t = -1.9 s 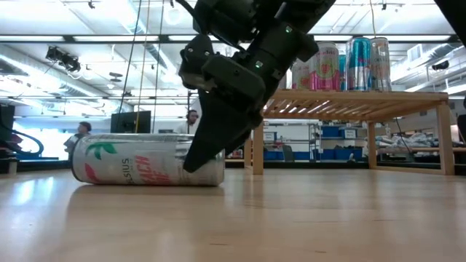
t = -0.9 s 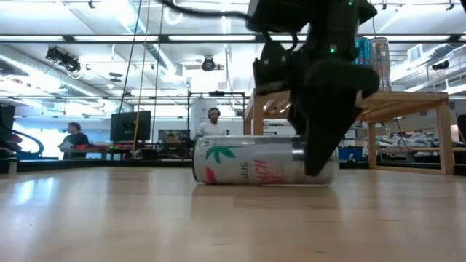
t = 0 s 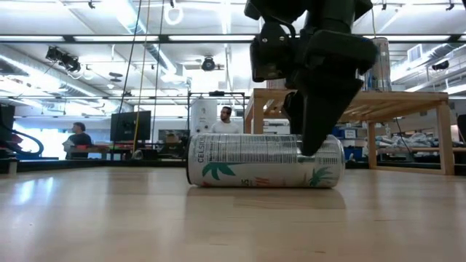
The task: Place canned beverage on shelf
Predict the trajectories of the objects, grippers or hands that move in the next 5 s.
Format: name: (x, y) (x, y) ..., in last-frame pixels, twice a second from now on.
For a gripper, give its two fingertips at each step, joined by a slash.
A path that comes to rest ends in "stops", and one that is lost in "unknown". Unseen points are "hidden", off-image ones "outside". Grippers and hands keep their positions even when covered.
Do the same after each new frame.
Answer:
white Celsius Peach Vibe can: (265, 161) (265, 161) (265, 160) (265, 160) (267, 158) (256, 118) (263, 27) (256, 6) (245, 4) (248, 6) (264, 26)
robot's right gripper: (311, 147)/(299, 155) (250, 120)/(249, 138) (230, 130)/(231, 138) (230, 159)/(229, 161) (232, 154)/(232, 157) (220, 123)/(224, 132) (230, 0)/(240, 16) outside outside outside outside/(269, 5)

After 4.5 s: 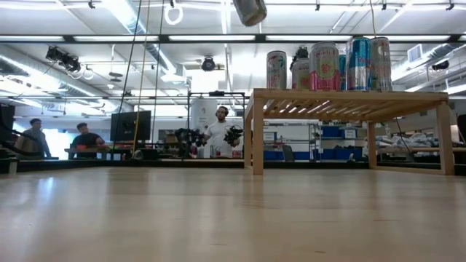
white Celsius Peach Vibe can: (248, 6) (264, 26) (275, 40) (275, 43) (273, 46) (266, 52) (266, 53) (271, 52) (273, 52) (275, 52) (278, 53)
robot's right gripper: outside outside/(269, 5) (263, 20)/(275, 32) (264, 26)/(276, 39) (260, 20)/(271, 34) (245, 33)/(260, 42) (250, 37)/(269, 48) (255, 50)/(276, 57) (258, 51)/(279, 56) (257, 49)/(281, 56) (265, 41)/(292, 45)

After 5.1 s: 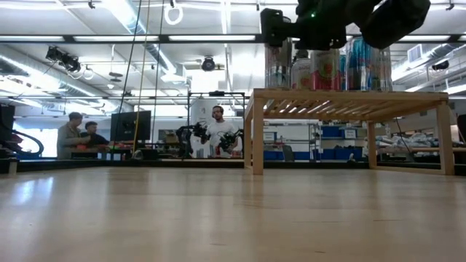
robot's right gripper: (266, 43)/(294, 46) (271, 37)/(300, 41) (273, 33)/(302, 39) (287, 22)/(302, 27) (281, 29)/(282, 29) (273, 42)/(274, 42) (276, 53)/(276, 53) (280, 59)/(280, 59) (286, 62)/(287, 62) (287, 64)/(288, 64) (296, 56)/(296, 56)

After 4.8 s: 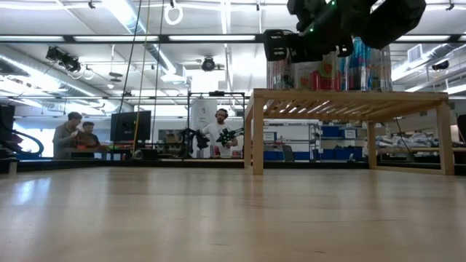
robot's left gripper: outside outside outside outside outside outside outside outside (122, 24)/outside (87, 44)/(40, 16) (63, 39)/outside
robot's right gripper: (290, 61)/(290, 61) (306, 24)/(306, 24) outside outside outside outside outside outside outside outside outside

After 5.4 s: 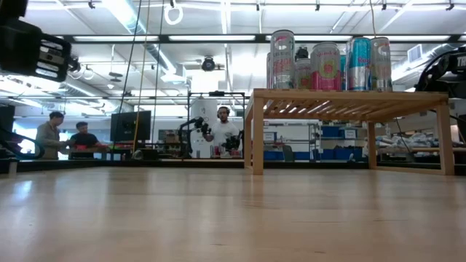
robot's left gripper: (15, 18)/outside outside outside outside outside outside outside outside outside stops

